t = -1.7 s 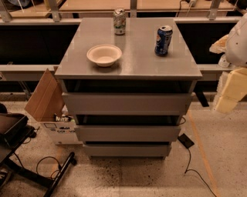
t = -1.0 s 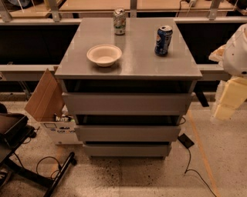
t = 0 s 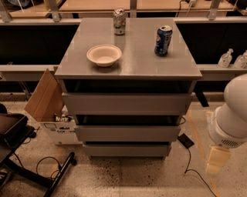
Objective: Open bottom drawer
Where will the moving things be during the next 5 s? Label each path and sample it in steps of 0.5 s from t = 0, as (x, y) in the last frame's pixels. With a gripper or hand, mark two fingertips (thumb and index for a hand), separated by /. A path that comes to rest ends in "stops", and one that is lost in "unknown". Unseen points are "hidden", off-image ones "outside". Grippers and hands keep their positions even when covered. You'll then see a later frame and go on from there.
robot gripper: (207, 113)/(211, 173) (198, 123)/(201, 180) (189, 132)/(192, 186) (181, 141)/(183, 191) (172, 148)/(176, 194) (164, 155)/(168, 195) (156, 157)/(159, 195) (148, 156)/(151, 194) (145, 153)/(147, 188) (143, 149)/(145, 182) (142, 146)/(144, 177)

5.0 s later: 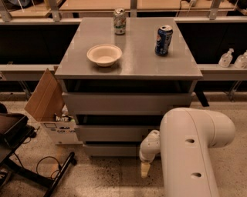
robot gripper: (142, 146)/(144, 177) (142, 146)/(144, 176) (143, 145)/(144, 174) (143, 145)/(145, 173) (143, 146)/(145, 175) (143, 147)/(144, 177) (143, 146)/(145, 174) (143, 145)/(144, 173) (141, 145)/(141, 170) (140, 145)/(141, 166) (141, 145)/(143, 162)

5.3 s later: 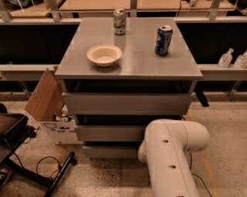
gray bottom drawer: (127, 151) (127, 151) (127, 152) (127, 153) (127, 153) (127, 154) stops
black reacher grabber tool: hidden hidden (235, 174) (229, 167) (223, 159) (216, 147) (205, 125) (192, 117) hidden hidden hidden
robot gripper: (142, 146)/(143, 162) (142, 147)/(143, 162) (142, 148)/(144, 161) (142, 149)/(144, 161) (142, 151)/(144, 161) (142, 152)/(144, 162) (142, 154)/(144, 163) (142, 154)/(142, 165) (143, 154)/(143, 169) (144, 155)/(146, 173) (146, 156)/(148, 177)
human hand: outside outside outside outside outside outside (225, 129)/(229, 135) (209, 119)/(212, 124) outside outside outside

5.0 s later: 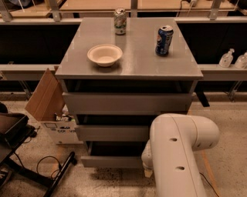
gray bottom drawer: (127, 156) (127, 162) (127, 168) (127, 168) (127, 168) (127, 168) (127, 168) (127, 168) (127, 170) (127, 171) (127, 172)
robot gripper: (146, 156)/(148, 177) (146, 167)/(150, 181) (146, 177)/(152, 188) (148, 180)/(154, 195) (151, 179)/(156, 193) (154, 176)/(157, 188) (156, 173)/(159, 182) (157, 174)/(160, 182) (157, 179)/(160, 186) (157, 182)/(160, 189) (157, 184)/(160, 191)

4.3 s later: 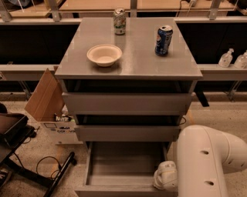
gray bottom drawer: (127, 171) (127, 172) (127, 172) (127, 173) (127, 175) stops
robot gripper: (157, 182)/(160, 189) (157, 183)/(160, 190) (157, 185)/(159, 192) (157, 186)/(159, 194) (156, 187)/(159, 195) (156, 187)/(158, 195) (156, 188)/(158, 195) (157, 187)/(159, 195) (160, 182)/(162, 190) (173, 180)/(175, 189) (192, 181)/(194, 192)

